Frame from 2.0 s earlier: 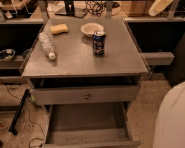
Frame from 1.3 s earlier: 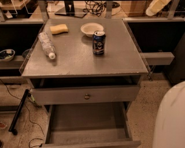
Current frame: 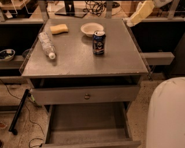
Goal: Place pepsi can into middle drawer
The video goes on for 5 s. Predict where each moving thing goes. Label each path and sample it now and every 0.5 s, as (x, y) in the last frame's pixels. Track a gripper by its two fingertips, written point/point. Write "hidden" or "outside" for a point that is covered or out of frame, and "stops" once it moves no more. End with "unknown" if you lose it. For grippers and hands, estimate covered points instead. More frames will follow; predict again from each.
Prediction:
robot gripper with yellow fingers: (129, 24)/(132, 0) (124, 29)/(126, 7) (119, 34)/(120, 14) (116, 39)/(117, 21) (114, 40)/(116, 23) (108, 44)/(109, 29) (105, 48)/(106, 34) (102, 49)/(103, 35) (100, 49)/(101, 36) (101, 49)/(102, 36) (100, 48)/(101, 38)

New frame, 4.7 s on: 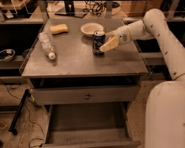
blue pepsi can: (99, 43) (99, 43) (99, 43) (98, 43) (98, 43) (100, 36) (106, 33) (115, 33) (123, 38) (130, 52) (130, 57)
robot gripper with yellow fingers: (102, 49)/(103, 37) (99, 47)/(100, 39) (98, 46)/(99, 39) (98, 46)/(99, 39) (97, 46)/(99, 40) (98, 40)/(100, 33) (105, 37)/(107, 29) (113, 37)/(115, 29) (121, 44)/(122, 34) (128, 59)/(129, 47) (128, 65)/(129, 52)

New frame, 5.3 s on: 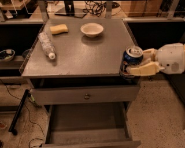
blue pepsi can: (131, 62) (134, 73) (134, 85) (131, 91) (123, 103) (121, 104) (118, 106) (116, 106) (114, 107) (112, 108) (111, 111)
robot gripper with yellow fingers: (128, 70)/(130, 57) (131, 81)/(132, 68) (132, 93)/(132, 80) (128, 99)/(129, 86) (119, 111)/(121, 98) (118, 111)/(120, 99) (115, 113)/(117, 101) (113, 113)/(115, 101) (111, 113)/(113, 102) (109, 115)/(111, 103) (107, 117)/(110, 107)

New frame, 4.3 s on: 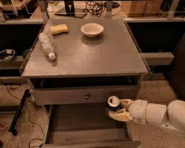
blue pepsi can: (113, 107) (112, 110) (110, 113) (109, 116) (107, 120) (106, 121) (105, 121) (102, 120) (100, 119) (97, 118) (95, 118)
robot gripper with yellow fingers: (109, 114)/(112, 102) (108, 116)/(111, 105) (106, 119)/(109, 109) (105, 122)/(108, 112) (103, 125)/(106, 115) (103, 126)/(106, 116) (101, 126)/(104, 116) (98, 125)/(102, 116) (96, 124)/(100, 115) (92, 122)/(97, 114) (90, 122)/(96, 114)

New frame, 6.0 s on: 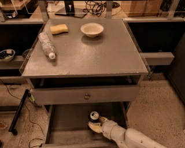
blue pepsi can: (94, 120) (93, 119) (92, 118) (91, 116) (91, 113) (89, 114) (88, 114) (88, 114) (88, 115) (87, 117) (86, 120)
robot gripper with yellow fingers: (89, 124)/(95, 116) (88, 123)/(94, 115) (87, 121)/(93, 114) (86, 120)/(93, 113) (86, 116)/(93, 109) (85, 117)/(91, 110) (84, 118)/(90, 111) (84, 119)/(90, 111) (83, 119)/(90, 112) (83, 121)/(89, 114) (82, 124)/(88, 116)

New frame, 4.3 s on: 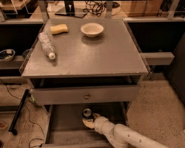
blue pepsi can: (87, 116) (86, 119) (86, 120) (87, 116) (87, 115) (86, 114) (85, 115) (83, 115) stops
robot gripper with yellow fingers: (83, 120)/(89, 113) (82, 123)/(88, 116) (82, 124)/(88, 116) (83, 120)/(89, 113) (82, 119)/(89, 112) (82, 119)/(88, 111) (80, 119)/(86, 111) (78, 120)/(84, 112) stops

